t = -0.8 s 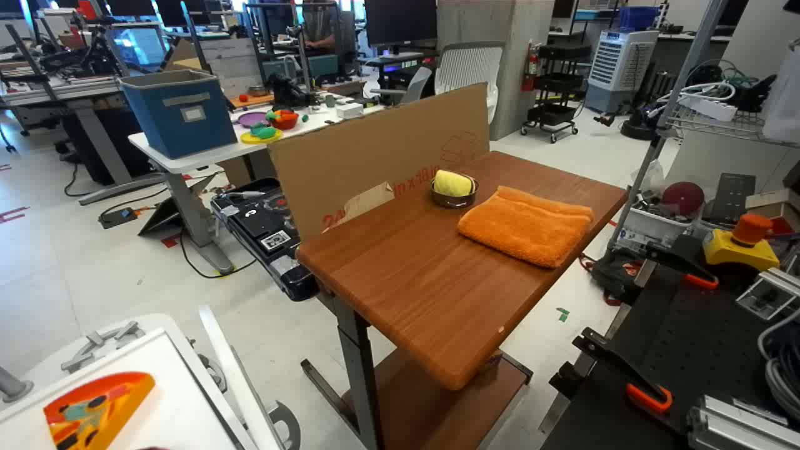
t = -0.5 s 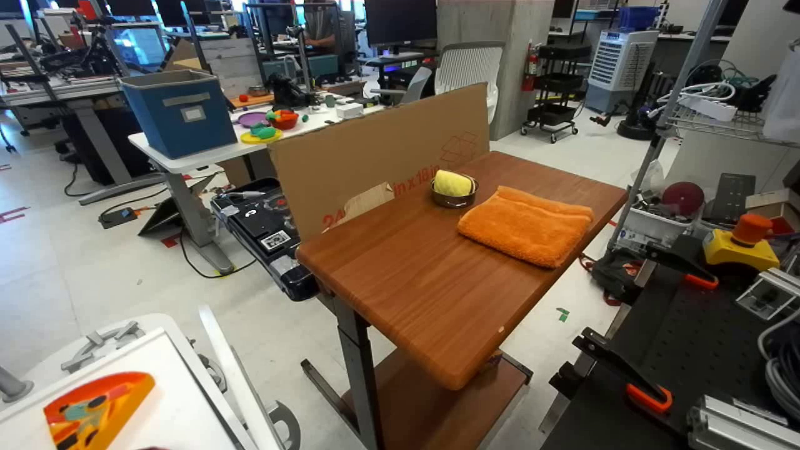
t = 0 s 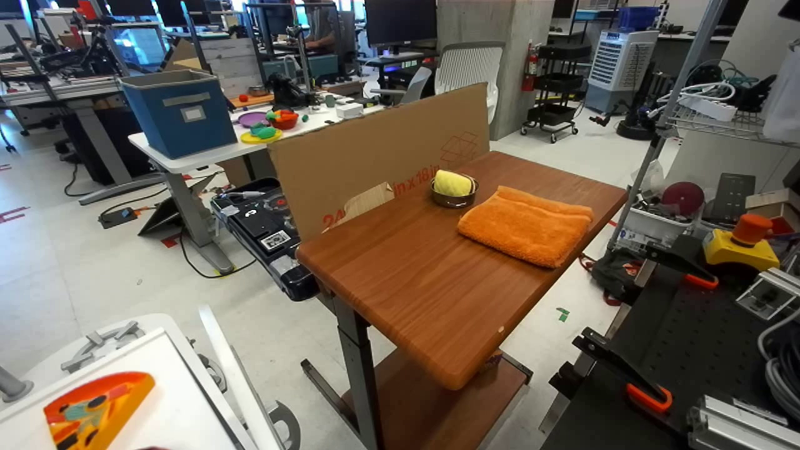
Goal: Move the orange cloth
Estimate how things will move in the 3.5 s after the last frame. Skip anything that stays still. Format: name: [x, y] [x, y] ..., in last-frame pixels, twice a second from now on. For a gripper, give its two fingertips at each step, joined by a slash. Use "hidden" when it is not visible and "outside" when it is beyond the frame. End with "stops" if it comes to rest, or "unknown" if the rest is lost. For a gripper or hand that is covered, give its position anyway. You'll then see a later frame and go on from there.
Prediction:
orange cloth: [526, 226] [526, 226] [526, 226] [526, 226] [520, 235] [486, 282] [472, 304] [471, 305]
gripper: outside/[793, 21] [704, 91]/[674, 100] [613, 148]/[587, 166] [562, 184]/[540, 206] [538, 237]/[521, 264] [507, 277]/[494, 313] [494, 292]/[481, 333] [487, 228]/[462, 261]

